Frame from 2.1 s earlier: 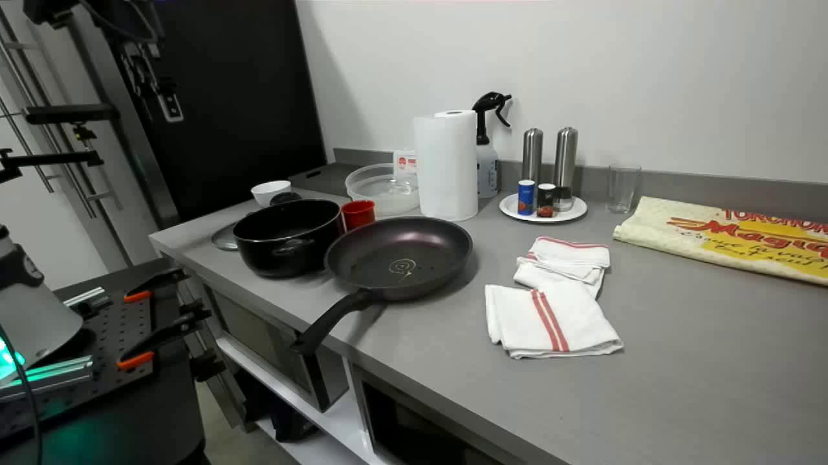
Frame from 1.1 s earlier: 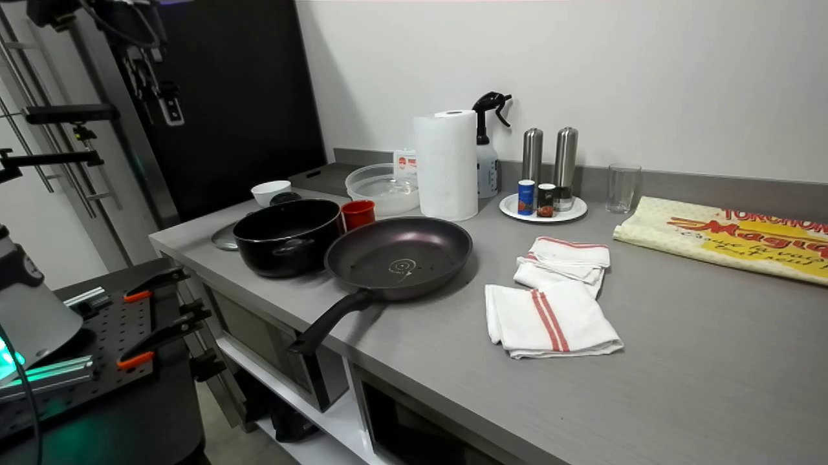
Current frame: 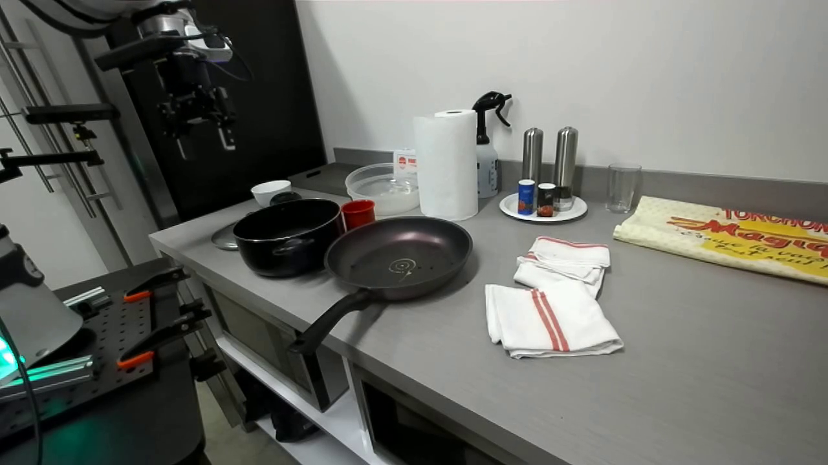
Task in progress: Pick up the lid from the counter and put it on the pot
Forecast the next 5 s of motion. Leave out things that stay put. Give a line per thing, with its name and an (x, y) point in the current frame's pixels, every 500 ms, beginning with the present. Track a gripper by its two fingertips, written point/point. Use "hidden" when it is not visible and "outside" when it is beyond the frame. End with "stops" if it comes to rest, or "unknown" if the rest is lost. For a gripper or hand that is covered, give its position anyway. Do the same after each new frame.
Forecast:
gripper: (233, 149)/(196, 159) (256, 157)/(217, 168) (273, 171)/(236, 180) (268, 184)/(233, 191) (258, 193)/(225, 200) (257, 200)/(226, 206) (268, 204)/(238, 210) (277, 208)/(248, 214) (275, 213)/(254, 217) (270, 215)/(264, 216) (275, 213)/(261, 216)

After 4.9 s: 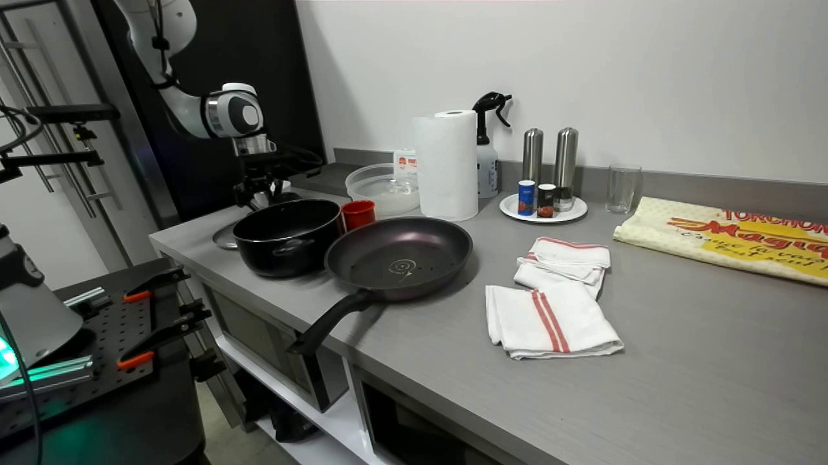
glass pot lid: (256, 231) (256, 231) (256, 231) (256, 231) (253, 231) (251, 231) (252, 227) (245, 218) (238, 207) (230, 195) (246, 182)
gripper: (274, 214)/(262, 216) (280, 208)/(253, 214) (278, 211)/(248, 217) (270, 218)/(240, 225) (267, 218)/(237, 225) (264, 217)/(245, 223) (264, 214)/(248, 219) (260, 212)/(244, 216) (245, 191)/(229, 196) (237, 178)/(221, 184) (246, 167)/(230, 173)

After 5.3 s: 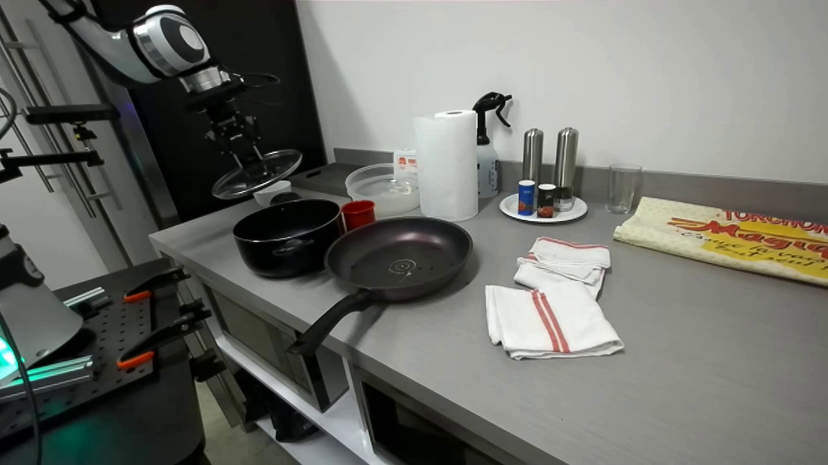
glass pot lid: (257, 174) (272, 181) (285, 187) (287, 197) (281, 203) (279, 206) (280, 206) (279, 208) (279, 211) stops
gripper: (262, 158)/(245, 165) (286, 159)/(268, 166) (292, 171)/(274, 177) (294, 181)/(276, 186) (289, 187)/(270, 191) (285, 191)/(267, 194) (288, 189)/(270, 193) (287, 192)/(269, 195) (287, 197)/(268, 199) (288, 198)/(270, 200) (293, 200)/(275, 201)

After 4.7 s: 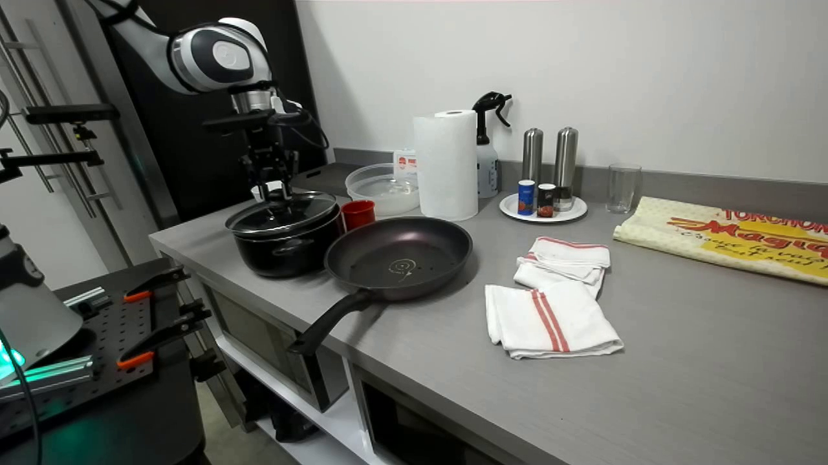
gripper: (290, 198)/(272, 200) (295, 202)/(277, 203) (297, 201)/(278, 203) (297, 201)/(279, 203) (297, 202)/(279, 203) (297, 202)/(279, 203) (295, 202)/(277, 204) (296, 204)/(268, 206) (298, 203)/(264, 204) (297, 193)/(262, 196) (290, 178)/(256, 183)

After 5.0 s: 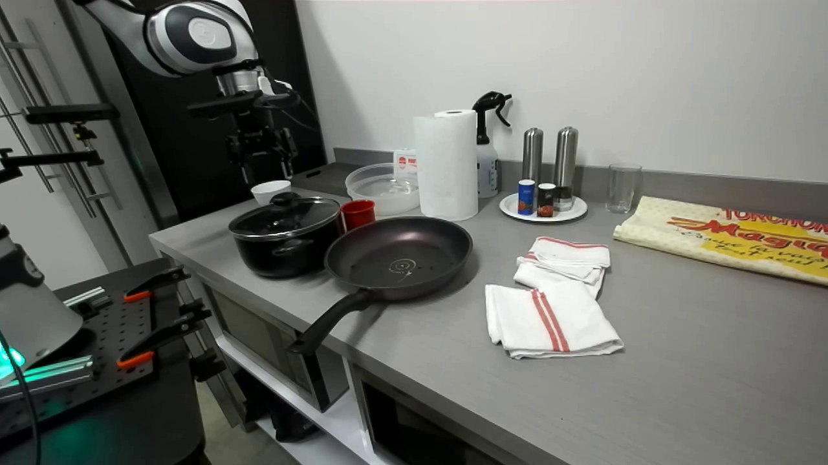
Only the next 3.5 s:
gripper: (290, 178)/(256, 183) (291, 180)/(256, 185) (291, 183)/(257, 187) (282, 198)/(247, 201) (278, 207)/(243, 210) (279, 216)/(244, 218) (280, 217)/(245, 218) (282, 205)/(248, 208)

